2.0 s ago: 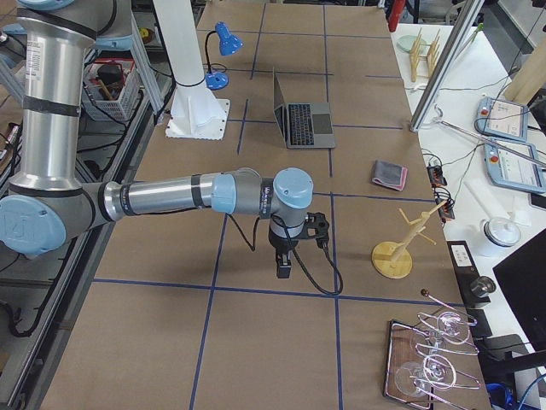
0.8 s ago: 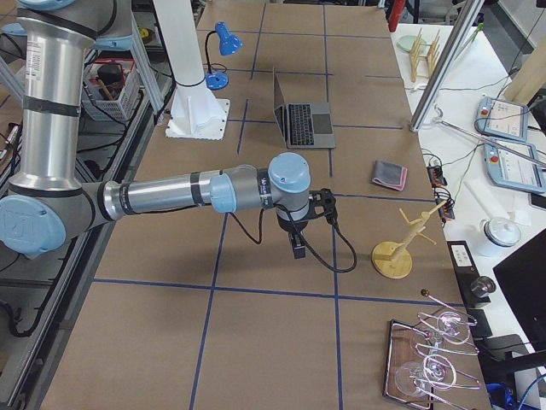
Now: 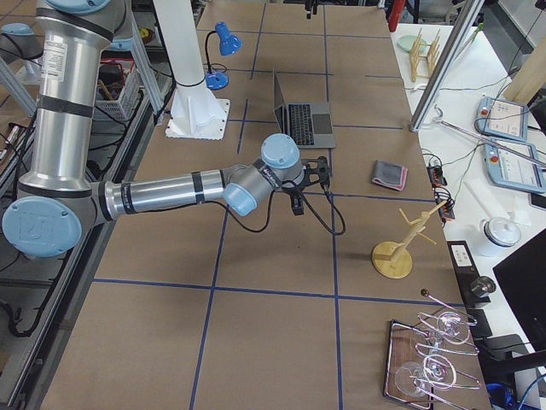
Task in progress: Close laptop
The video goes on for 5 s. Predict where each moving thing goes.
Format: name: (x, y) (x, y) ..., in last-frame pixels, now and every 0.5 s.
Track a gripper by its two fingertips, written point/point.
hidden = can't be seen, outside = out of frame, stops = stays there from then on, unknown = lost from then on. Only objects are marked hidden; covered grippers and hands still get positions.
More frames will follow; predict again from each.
robot's left gripper: (315, 18)/(309, 22) (303, 39)/(299, 40) (289, 55)/(287, 55) (274, 62)/(274, 62) (263, 70)/(263, 70) (264, 73)/(264, 73) (264, 73)/(264, 73) (265, 73)/(265, 73) (270, 74)/(270, 74) (275, 74)/(275, 74) (281, 73)/(281, 73)
robot's right gripper: (298, 182)/(300, 208) (290, 164)/(291, 187) (276, 153)/(277, 165) (261, 145)/(261, 146) (250, 135)/(250, 135) (252, 122)/(252, 122) (260, 112)/(260, 112) (265, 113)/(265, 113) (270, 112)/(270, 112) (274, 113)/(274, 113) (282, 112)/(282, 112)

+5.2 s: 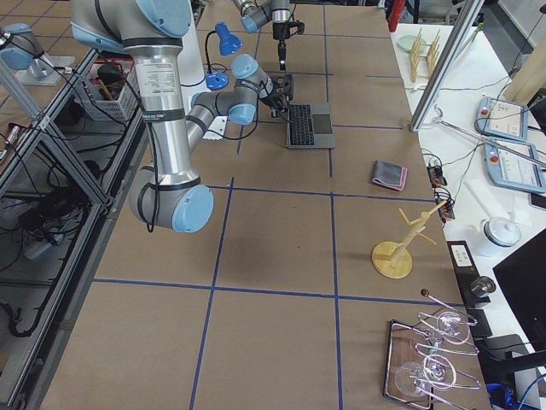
robot's left gripper: (284, 72)/(284, 72) (290, 72)/(290, 72) (297, 77)/(297, 77) (306, 82)/(306, 82) (314, 86)/(314, 86) (320, 95)/(320, 95) (321, 100)/(321, 100) (321, 99)/(321, 100) (317, 78)/(319, 86) (322, 35)/(319, 46) outside/(316, 8)
robot's right gripper: (285, 111)/(285, 111) (293, 114)/(293, 114) (302, 119)/(302, 119) (311, 122)/(311, 122) (320, 126)/(320, 126) (327, 136)/(327, 136) (329, 141)/(329, 141) (329, 141)/(329, 141) (333, 142)/(332, 152) (334, 172)/(339, 191) (318, 230)/(326, 256)

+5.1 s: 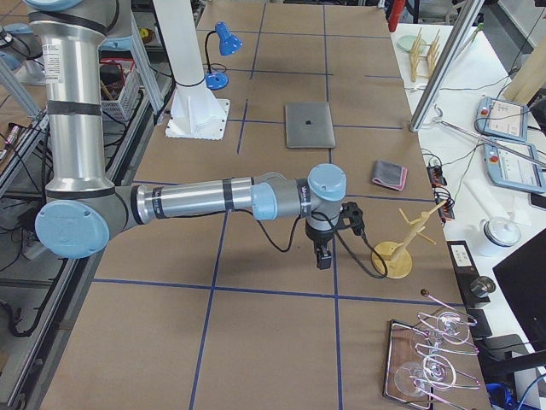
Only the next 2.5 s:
robot's left gripper: outside/(314, 4) outside stops
robot's right gripper: (313, 239)/(320, 266) (301, 248)/(305, 277) stops

